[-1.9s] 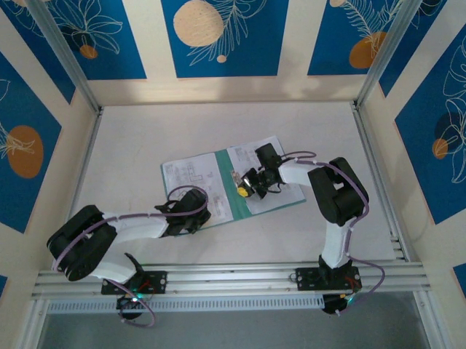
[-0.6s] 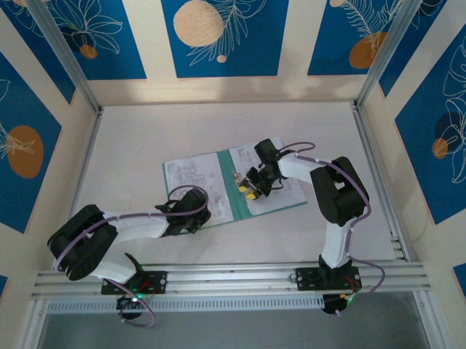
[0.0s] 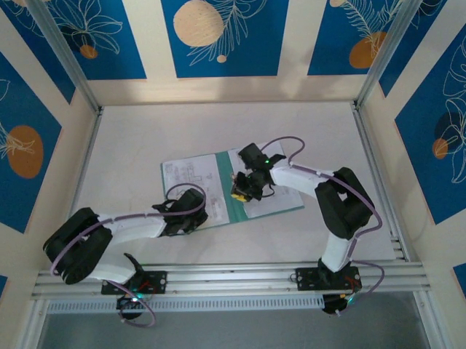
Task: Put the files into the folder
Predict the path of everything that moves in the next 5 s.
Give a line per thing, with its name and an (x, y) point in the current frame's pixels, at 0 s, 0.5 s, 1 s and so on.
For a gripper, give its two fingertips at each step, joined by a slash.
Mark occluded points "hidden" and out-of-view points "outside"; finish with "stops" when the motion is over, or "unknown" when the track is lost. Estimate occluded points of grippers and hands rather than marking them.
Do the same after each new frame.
green folder: (229, 187) (221, 193) (221, 193) (222, 193) (221, 193) (221, 192) (222, 192) (222, 192) (226, 188) (226, 186) (228, 184)
white printed paper files: (264, 178) (257, 187) (258, 187) (258, 187) (258, 188) (258, 188) (258, 188) (258, 188) stops
robot's left gripper: (201, 217)/(203, 216) (189, 222)/(195, 218) (169, 222)/(178, 217) (152, 224)/(165, 216) (152, 226)/(165, 217) (152, 234)/(165, 224) (154, 234)/(167, 225) (156, 232)/(167, 224) (165, 225)/(175, 216) (166, 220)/(176, 212) (169, 212)/(177, 204)
robot's right gripper: (234, 195)/(238, 197) (232, 210)/(233, 211) (229, 215)/(230, 215) stops

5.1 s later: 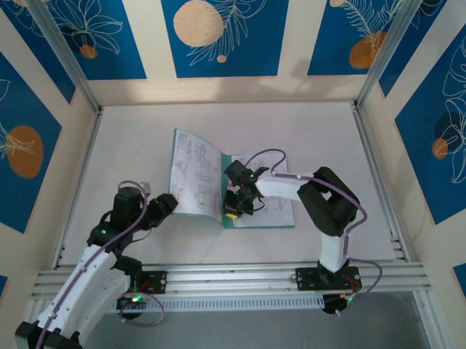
green folder: (229, 183) (226, 184) (229, 182) (226, 181) (240, 183) (248, 185) (254, 188) stops
robot's left gripper: (170, 210)/(178, 201) (178, 204)/(184, 196) (188, 199)/(188, 199) (186, 199)/(186, 199) (200, 195)/(204, 195) (241, 203)/(254, 207) (269, 216)/(288, 219) (254, 201)/(277, 200) (161, 181)/(188, 176) (133, 188)/(162, 183) (130, 186)/(158, 184)
robot's right gripper: (228, 216)/(229, 216) (227, 215)/(228, 216) (227, 215)/(228, 215) (224, 198)/(233, 200) (283, 202)/(283, 203) (283, 203)/(283, 203) (293, 194)/(298, 198) (306, 171)/(329, 187) (311, 180)/(337, 186) (301, 171)/(325, 173) (296, 158)/(320, 158)

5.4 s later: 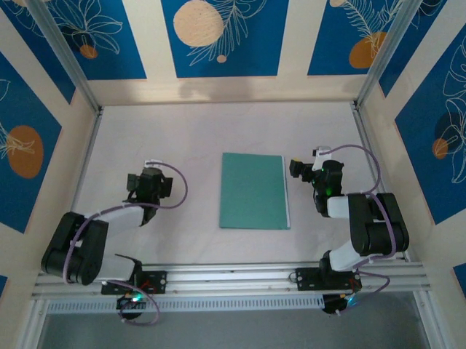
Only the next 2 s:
robot's left gripper: (137, 176)/(163, 178) (136, 176)/(161, 176) (134, 163)/(160, 164) stops

